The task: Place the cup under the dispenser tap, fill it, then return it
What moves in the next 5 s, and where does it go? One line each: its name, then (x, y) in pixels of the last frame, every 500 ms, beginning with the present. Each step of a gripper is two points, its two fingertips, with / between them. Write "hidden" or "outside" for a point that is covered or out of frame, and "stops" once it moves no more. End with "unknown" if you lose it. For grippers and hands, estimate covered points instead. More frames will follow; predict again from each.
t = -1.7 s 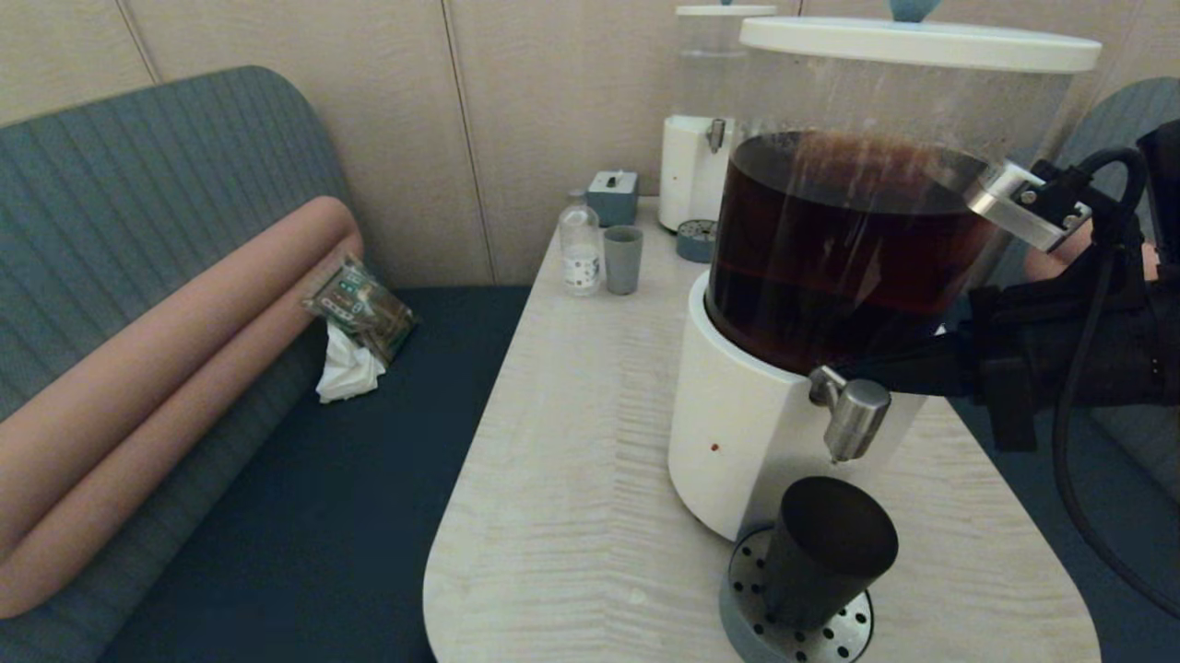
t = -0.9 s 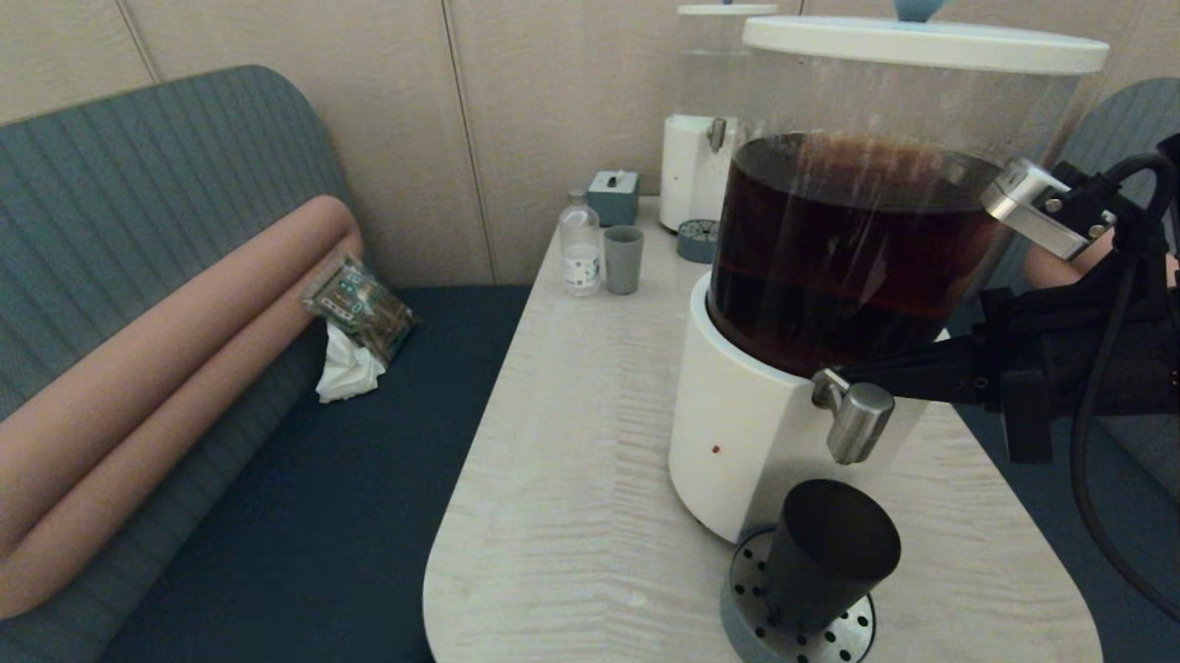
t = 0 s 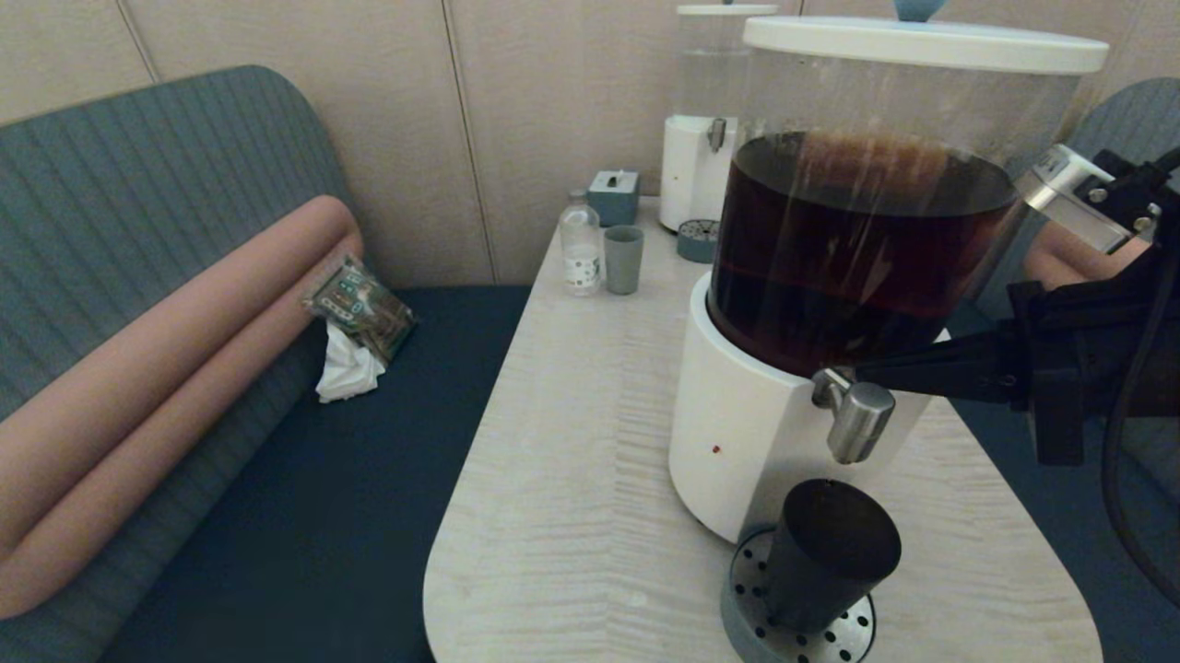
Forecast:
robot's right gripper: (873, 373)/(873, 371) (898, 368)/(898, 366) (929, 365)/(930, 363) (1003, 379)/(1004, 377) (1117, 409)/(1119, 407) outside outside (1134, 365)/(1135, 363) outside stops

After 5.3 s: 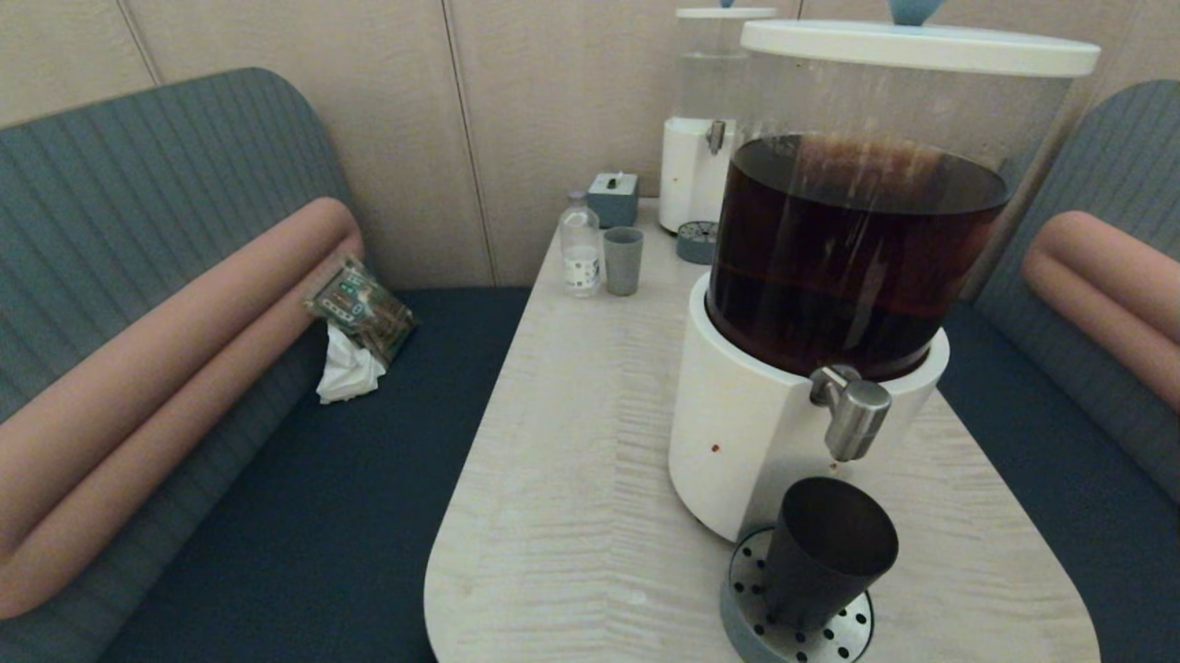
robot's left gripper: outside outside outside outside outside outside outside outside outside outside (20, 437)/(22, 438)

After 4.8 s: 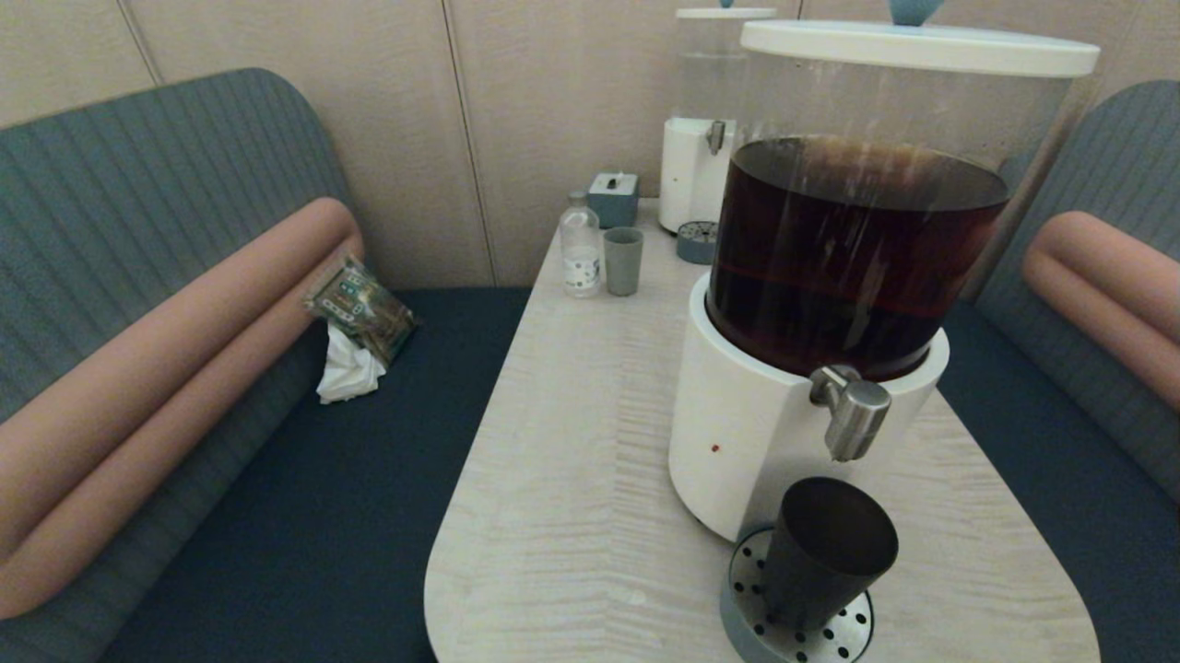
robot's left gripper: outside (179, 403)/(180, 404) (309, 369)/(310, 369) (456, 367)/(457, 368) (523, 382)/(524, 383) (561, 344)/(562, 346) (681, 365)/(683, 367) (732, 383)/(733, 385) (769, 381)/(770, 383) (807, 384)/(809, 386) (826, 401)/(827, 404)

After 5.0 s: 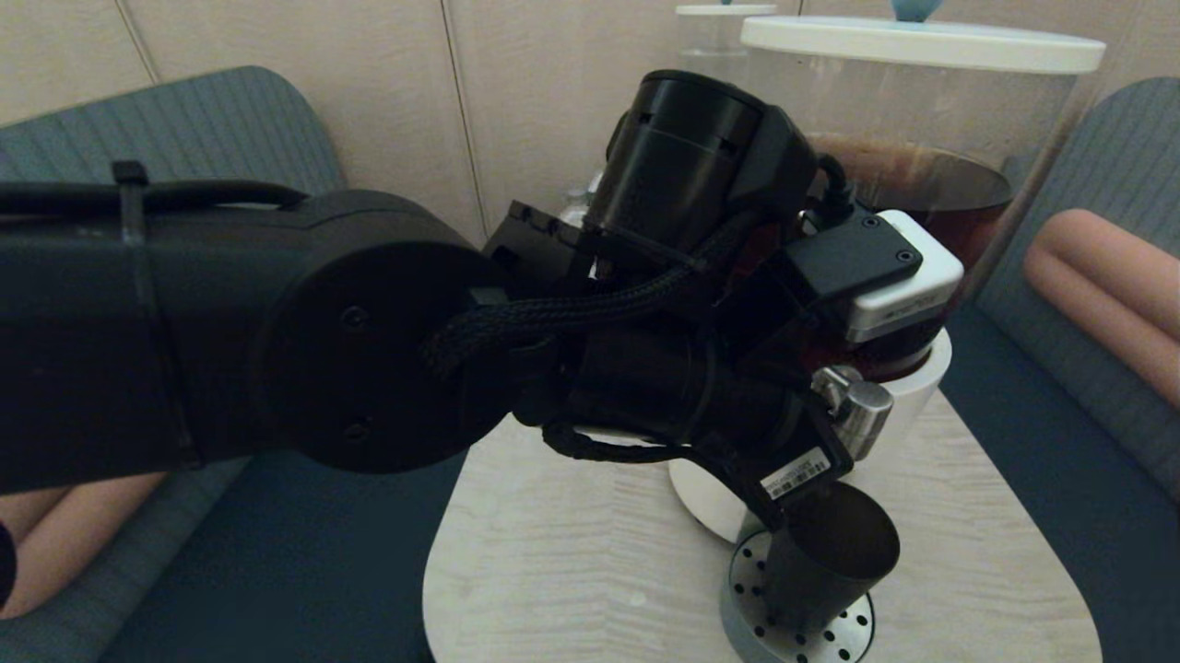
robot's left gripper: (826, 401)/(827, 404) (833, 394)/(835, 396) (846, 379)/(848, 381) (858, 371)/(859, 373) (866, 363)/(868, 366) (845, 391)/(847, 394) (792, 362)/(795, 364) (692, 350)/(694, 352) (596, 356)/(598, 357) (564, 432)/(566, 434) (573, 463)/(617, 511)

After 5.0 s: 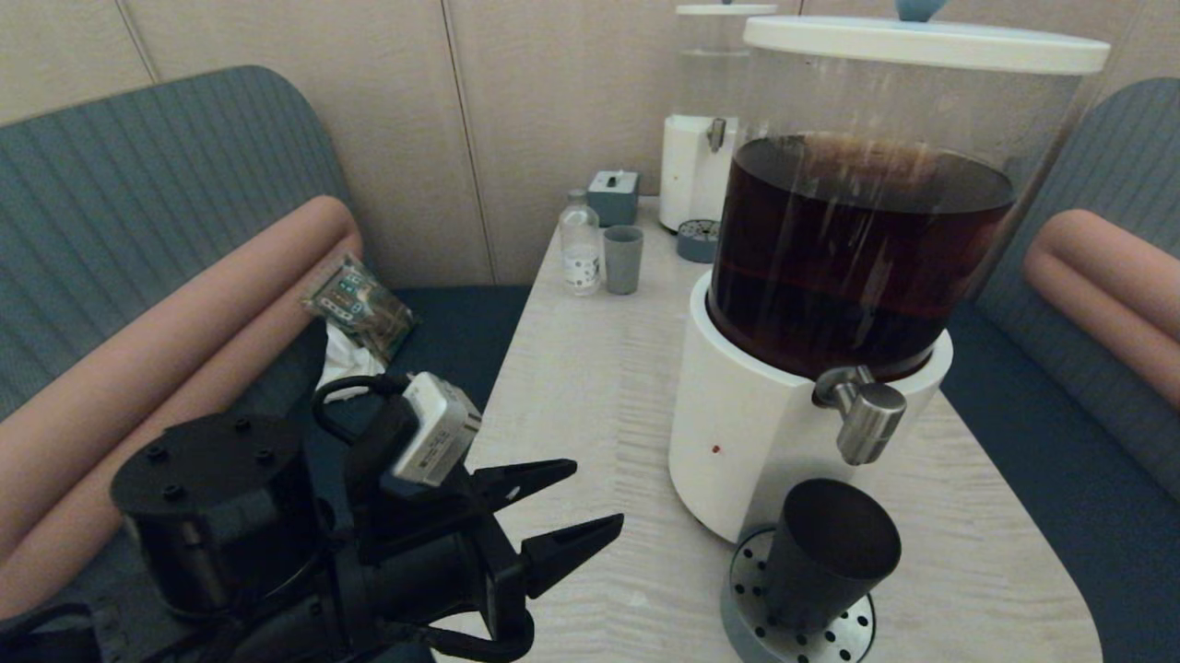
robot's left gripper: (573, 463)/(617, 511) (596, 473)/(654, 555) (646, 458)/(706, 551) (672, 469)/(732, 572) (704, 485)/(767, 596) (720, 482)/(785, 589) (729, 478)/(795, 582) (750, 494)/(817, 607) (773, 486)/(842, 599) (787, 482)/(856, 591) (796, 486)/(865, 596)

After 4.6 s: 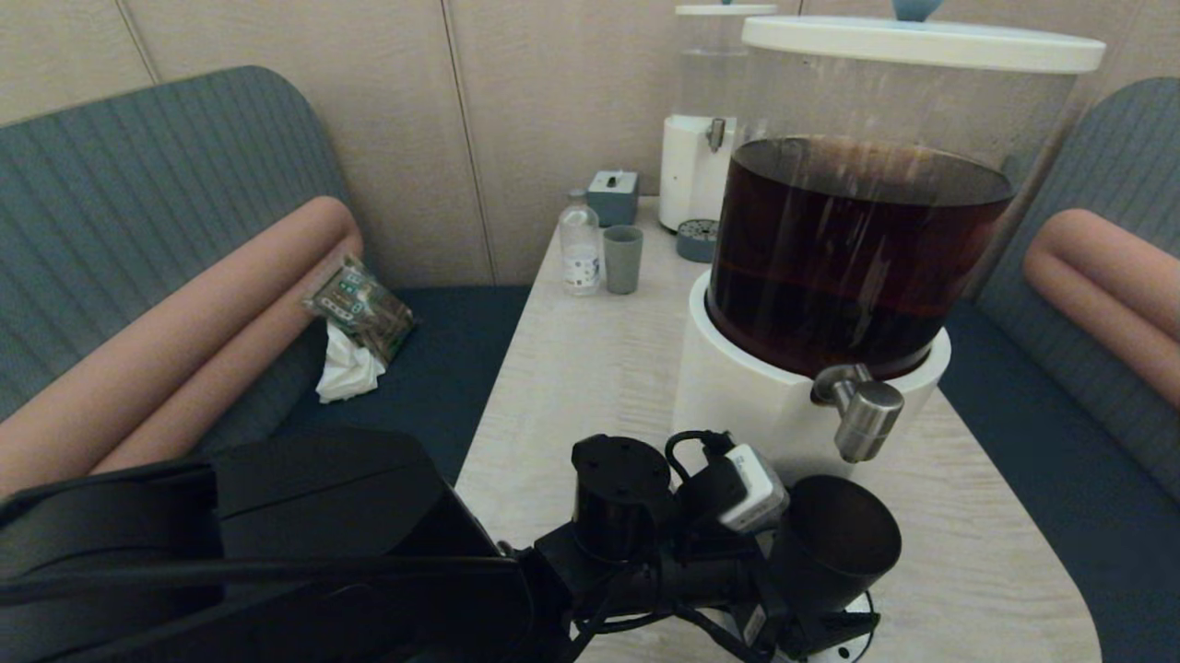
black cup: (830, 551) (830, 551) (831, 551) (803, 531) (717, 473) (631, 414) (578, 381) (575, 384) stops
robot's left gripper: (790, 482)/(860, 592) (798, 486)/(867, 595) (814, 509)/(857, 577) (814, 523)/(855, 591) (756, 522)/(805, 588) (634, 431)/(682, 466) (562, 340)/(605, 355) (559, 350)/(596, 362) (563, 374)/(598, 386) (563, 382)/(600, 394) (556, 381)/(609, 398)

